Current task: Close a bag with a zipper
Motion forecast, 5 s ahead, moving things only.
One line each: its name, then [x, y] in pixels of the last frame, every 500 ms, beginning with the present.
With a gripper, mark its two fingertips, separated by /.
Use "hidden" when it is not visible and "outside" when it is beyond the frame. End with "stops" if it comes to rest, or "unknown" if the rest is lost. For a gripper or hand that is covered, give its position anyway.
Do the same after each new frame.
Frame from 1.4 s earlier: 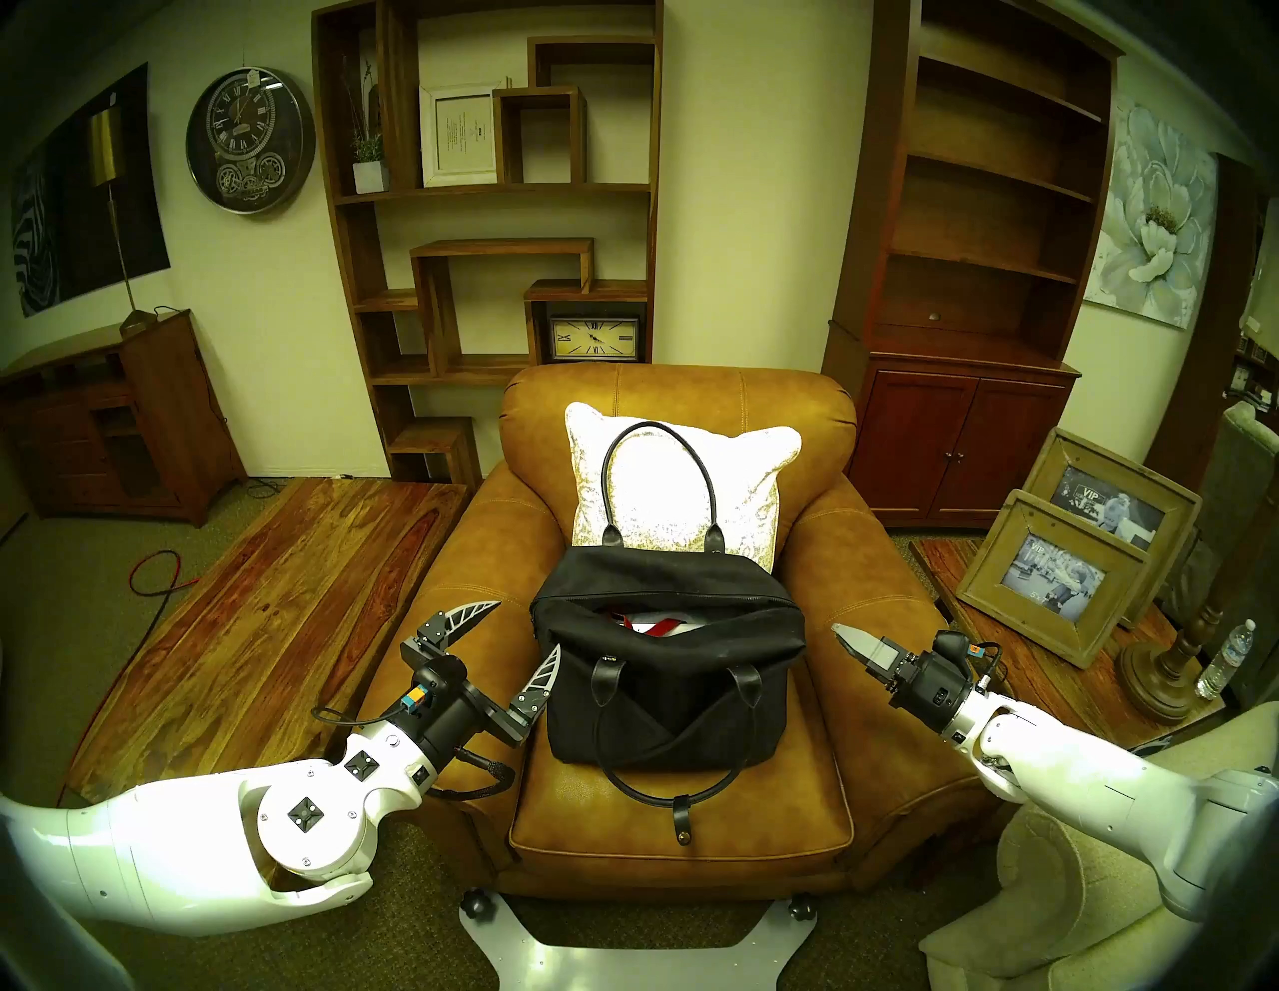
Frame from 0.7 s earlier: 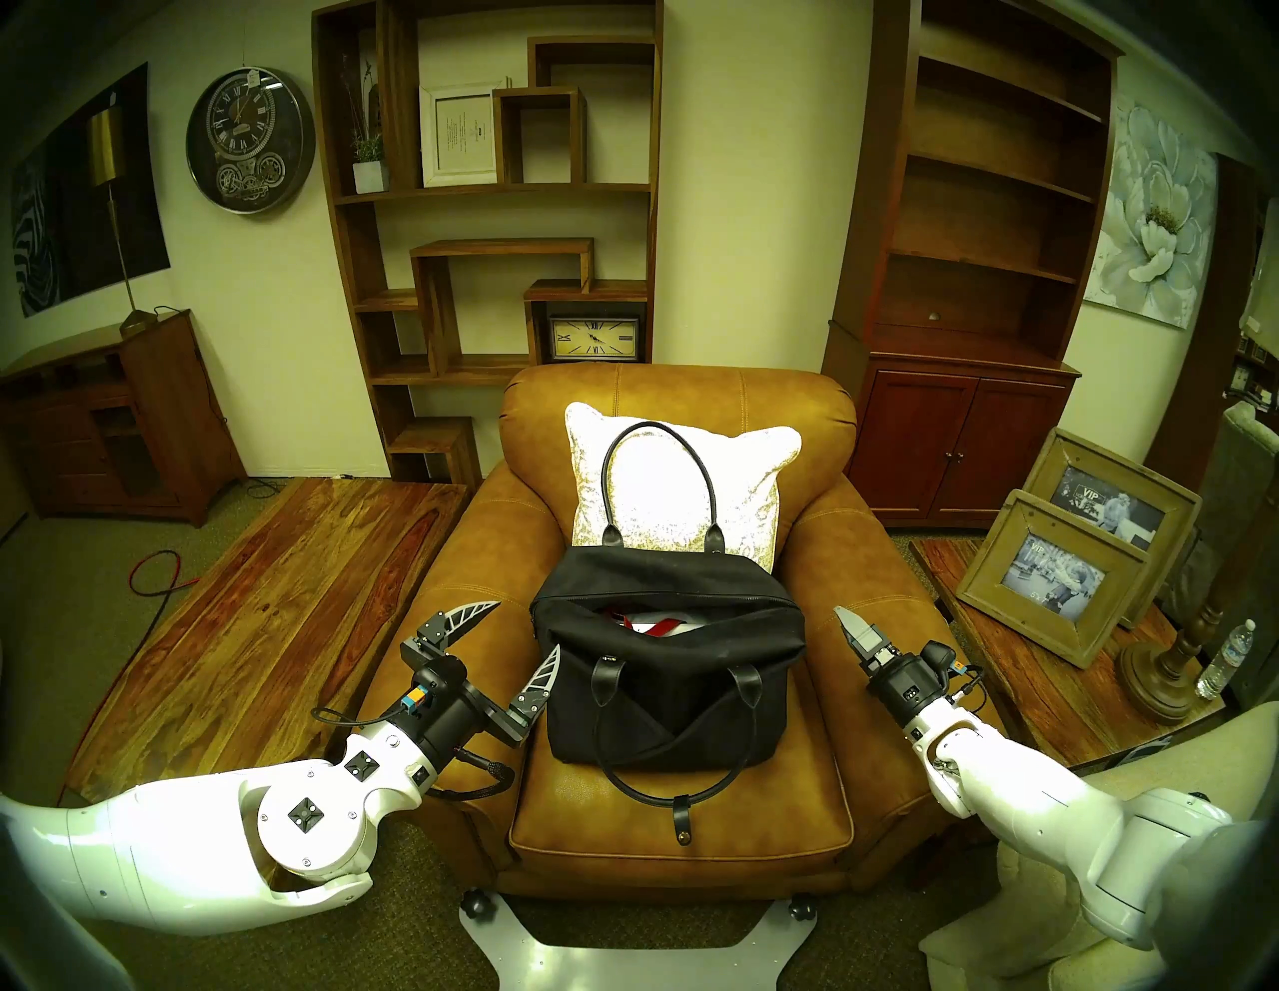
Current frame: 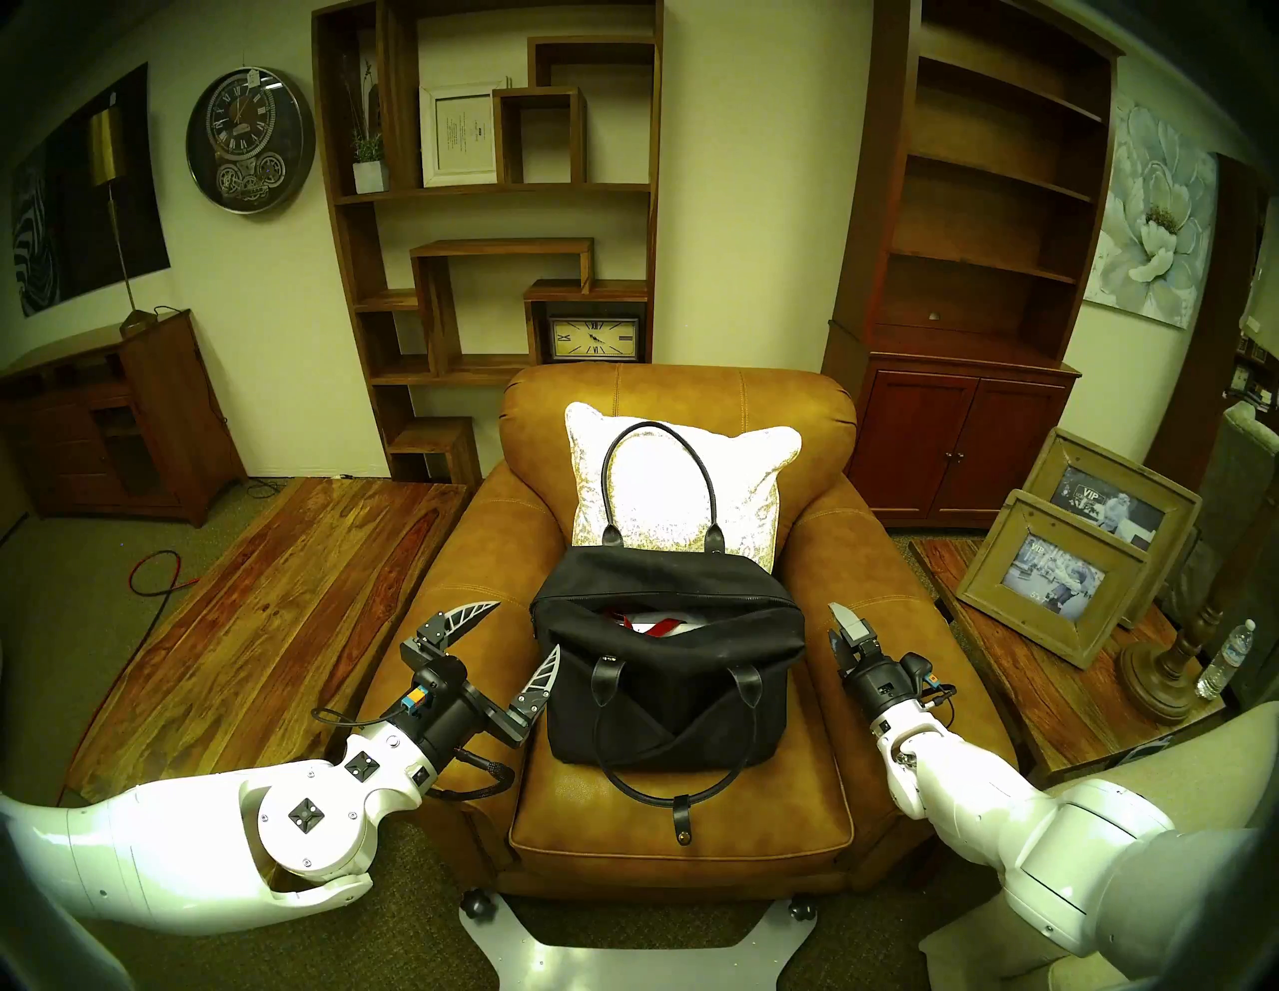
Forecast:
robot's right gripper: [816, 602]/[824, 576] [798, 602]/[807, 572] [778, 606]/[790, 574] [773, 606]/[789, 573] [763, 611]/[782, 580] [757, 614]/[779, 584] [760, 612]/[781, 580] [782, 608]/[803, 577] [778, 606]/[798, 574] [774, 606]/[794, 573] [782, 595]/[788, 585]

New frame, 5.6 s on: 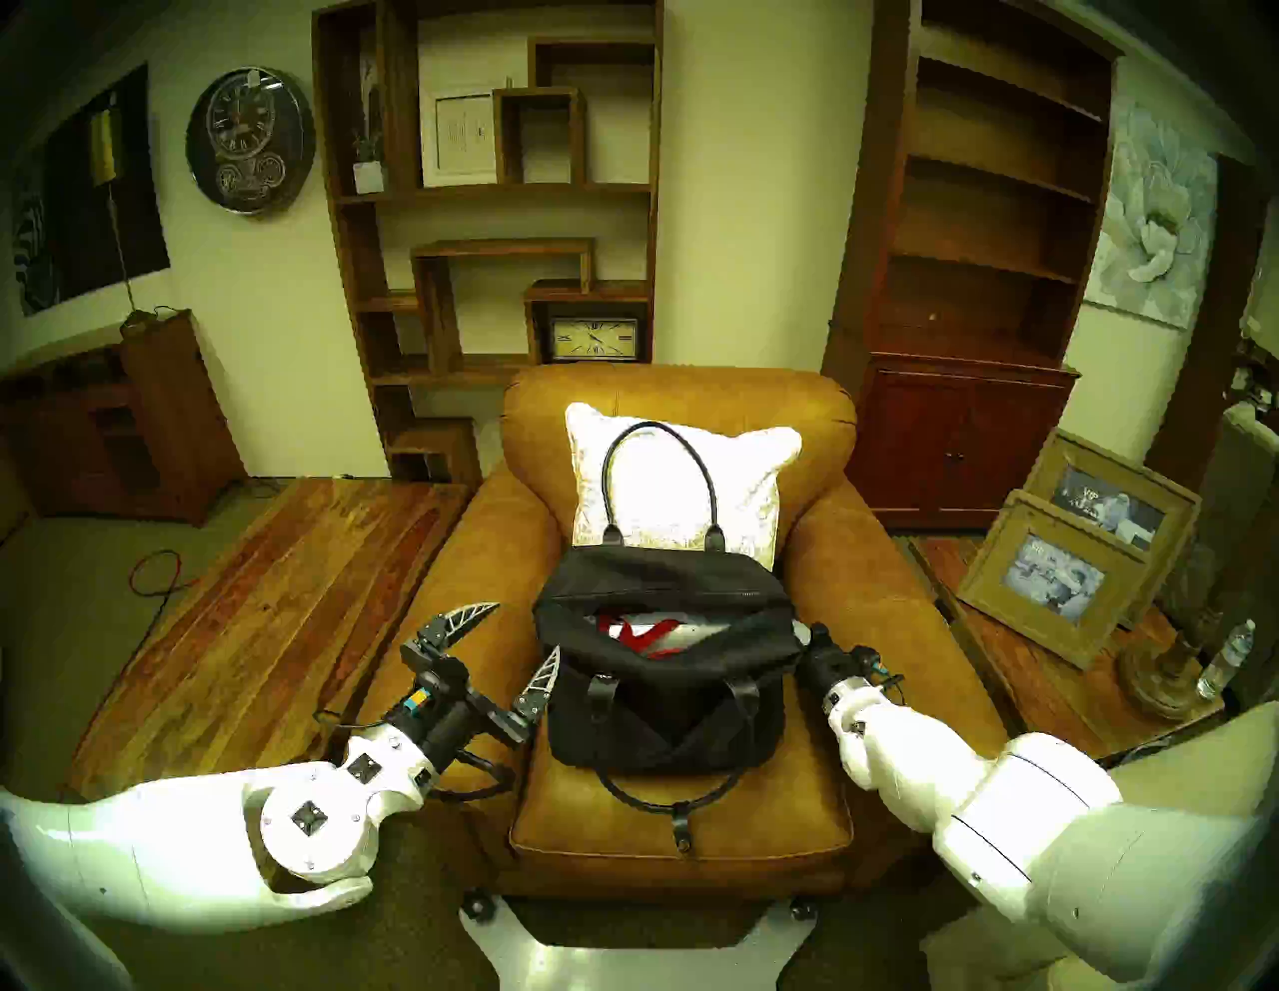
robot's right gripper: [769, 595]/[770, 593] [760, 595]/[760, 594] [759, 590]/[759, 590] [766, 578]/[766, 578] [757, 565]/[756, 565] [742, 562]/[741, 562] [722, 563]/[721, 563] [713, 564]/[712, 565] [698, 567]/[697, 568] [691, 571]/[690, 572] [721, 551]/[702, 567]

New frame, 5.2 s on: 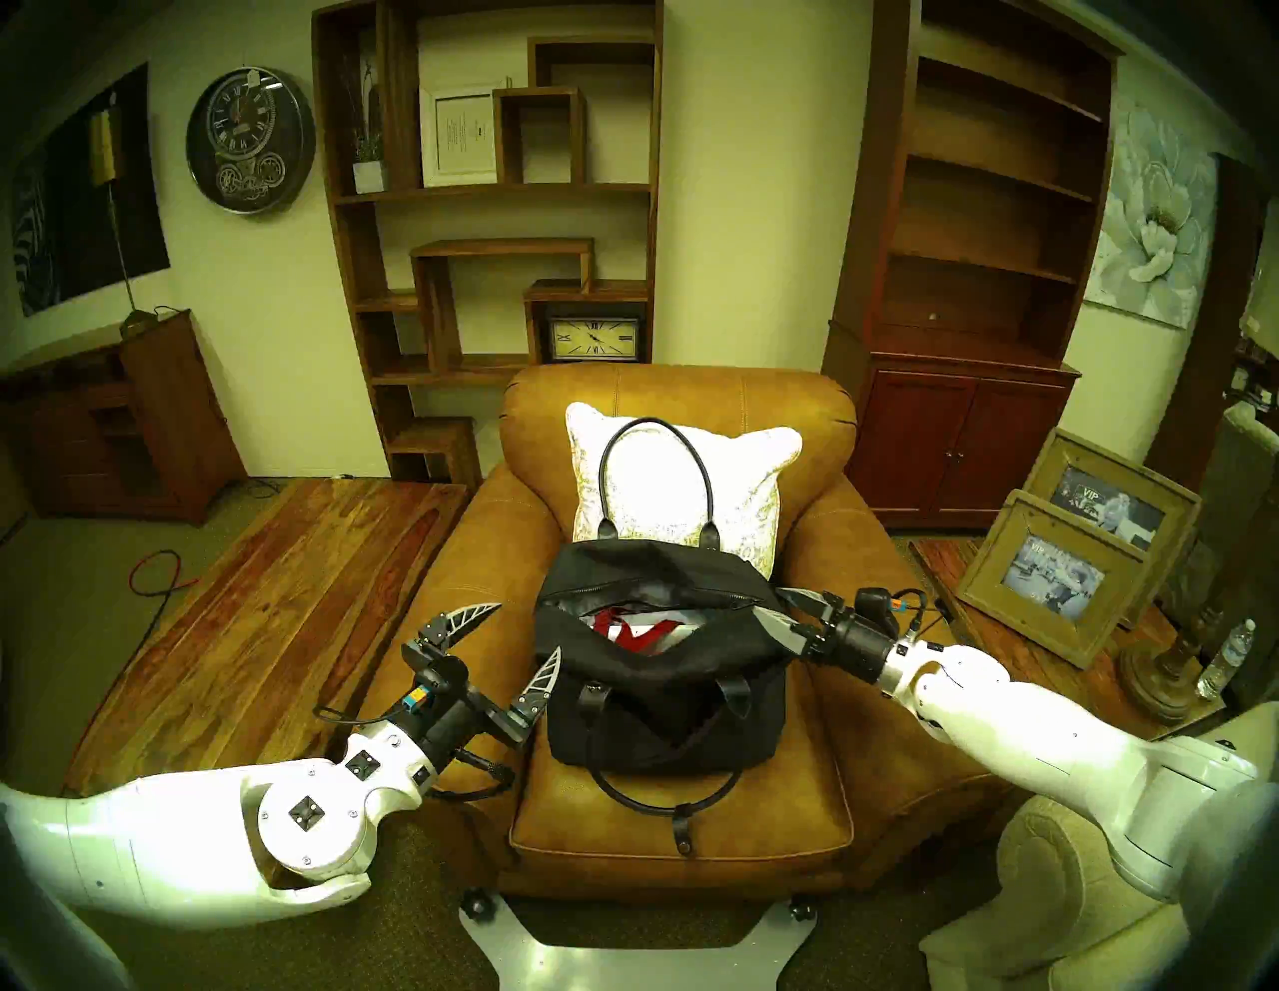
robot's right gripper: [763, 570]/[744, 585] [834, 638]/[822, 659] [806, 653]/[788, 678] [787, 632]/[763, 657] [772, 621]/[745, 645] [753, 636]/[752, 637] [744, 648]/[743, 650] [744, 648]/[724, 685] [755, 636]/[732, 672] [769, 638]/[744, 670] [775, 621]/[744, 644]

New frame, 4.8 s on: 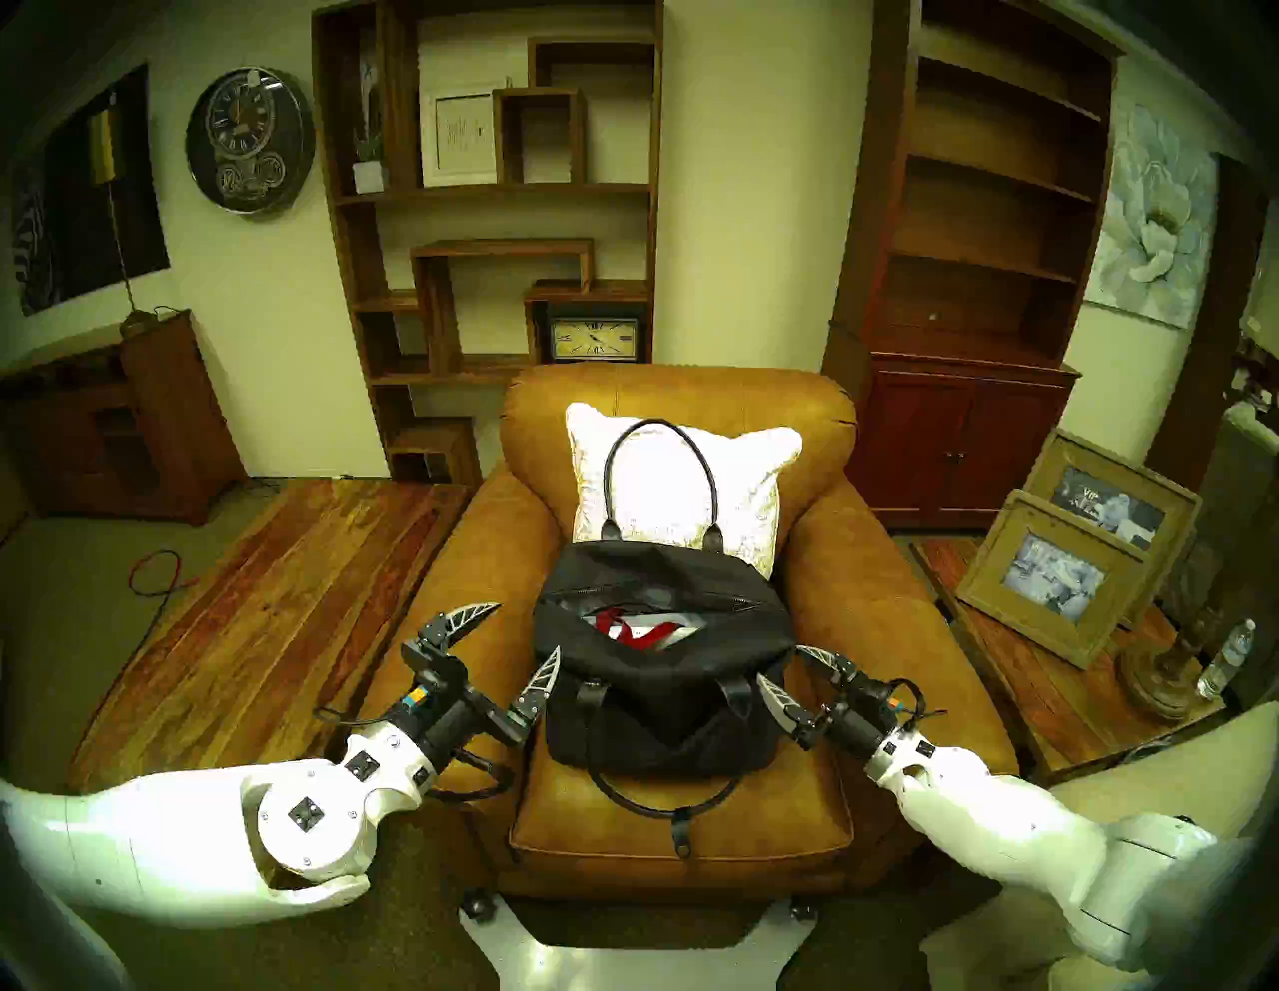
robot's left gripper: [501, 604]/[558, 645] [501, 604]/[558, 645] [502, 604]/[559, 645] [588, 609]/[602, 621] [635, 580]/[685, 627] [674, 584]/[724, 619] [710, 602]/[760, 629] [732, 604]/[781, 626] [736, 603]/[784, 621] [730, 604]/[778, 617] [742, 605]/[789, 615]
robot's right gripper: [777, 626]/[747, 653] [773, 620]/[741, 641] [755, 639]/[753, 640] stops

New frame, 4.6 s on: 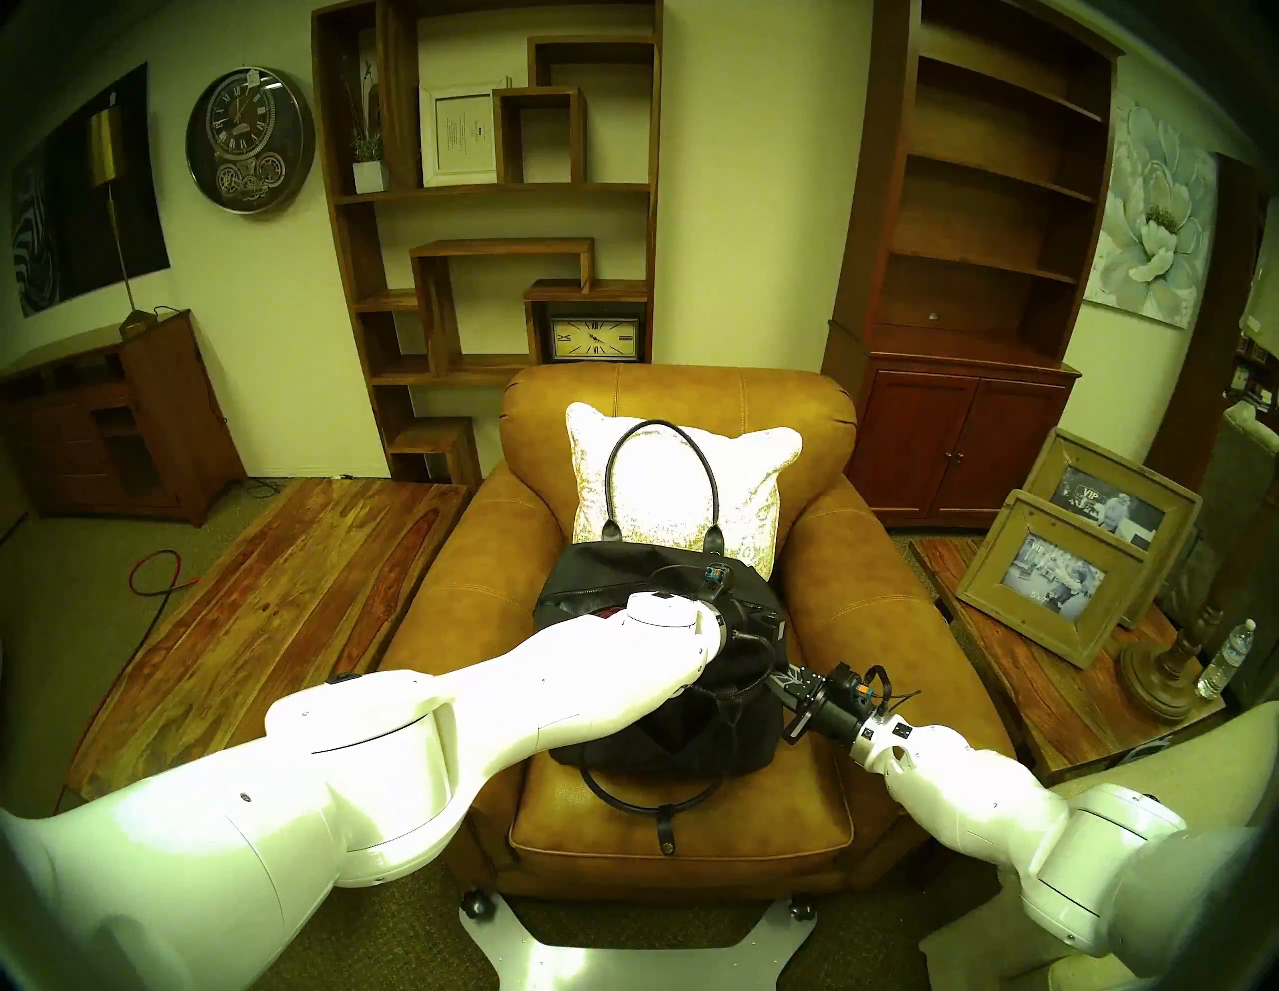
robot's left gripper: [732, 604]/[780, 617] [746, 604]/[793, 615] [762, 603]/[789, 610] [759, 600]/[800, 612] [749, 601]/[784, 611] [752, 608]/[770, 613] [751, 608]/[767, 612] [760, 607]/[763, 607] [745, 602]/[747, 603] [728, 603]/[730, 604] [709, 600]/[711, 601]

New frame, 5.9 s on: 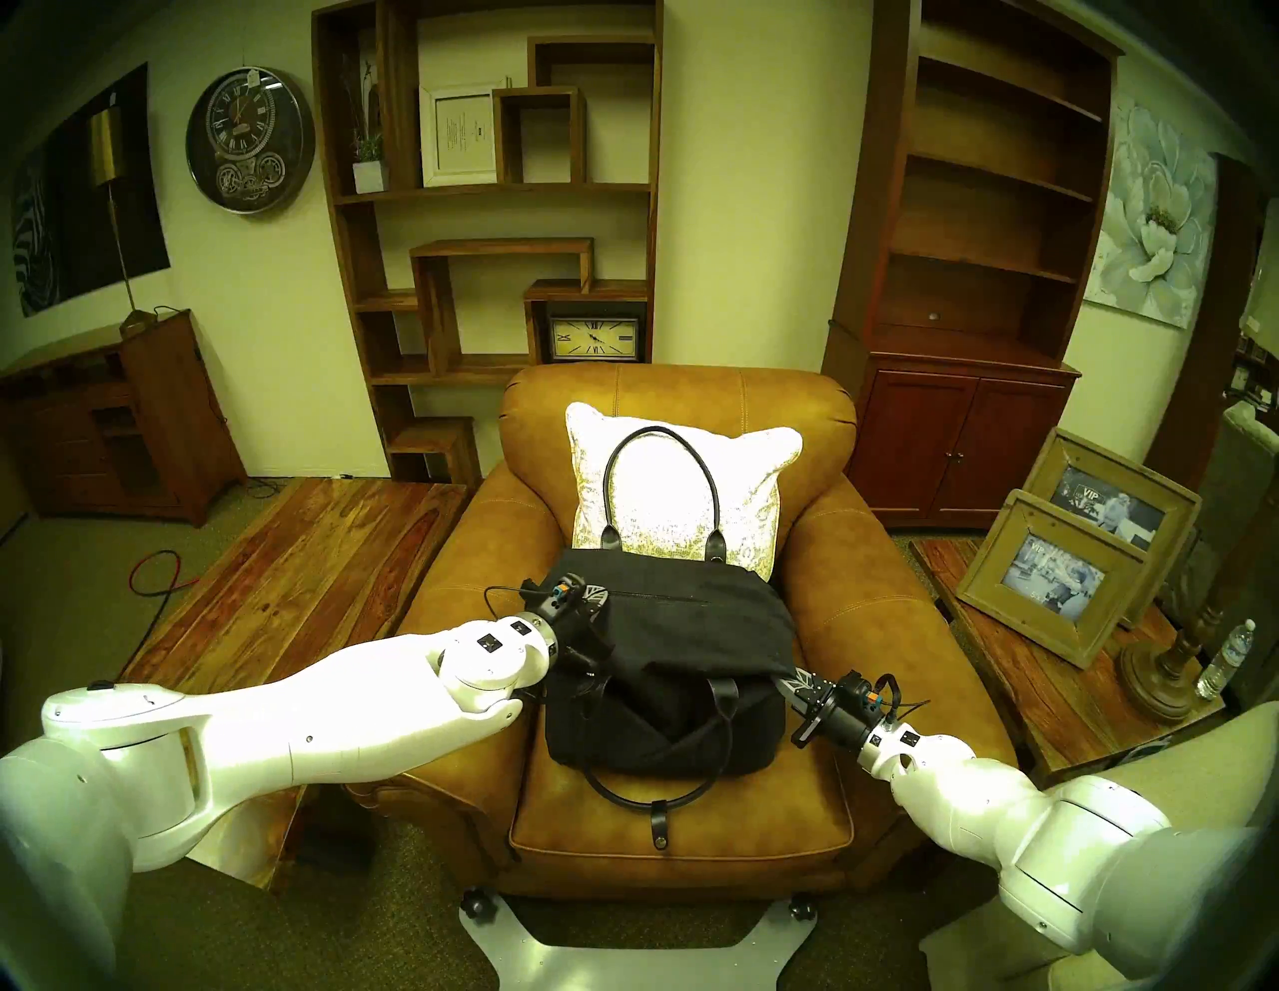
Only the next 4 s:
robot's left gripper: [600, 588]/[602, 589] [529, 598]/[531, 599] [510, 614]/[512, 616] [510, 625]/[512, 626] [513, 630]/[514, 631] [478, 601]/[503, 612] [454, 578]/[503, 598] [459, 593]/[510, 618] [491, 586]/[543, 620]
robot's right gripper: [759, 648]/[758, 649] [760, 652]/[759, 653] [760, 652]/[758, 653] [761, 651]/[760, 652] [761, 650]/[760, 651] [764, 652]/[762, 653] [778, 645]/[759, 665] [819, 644]/[790, 672] [815, 592]/[784, 620]

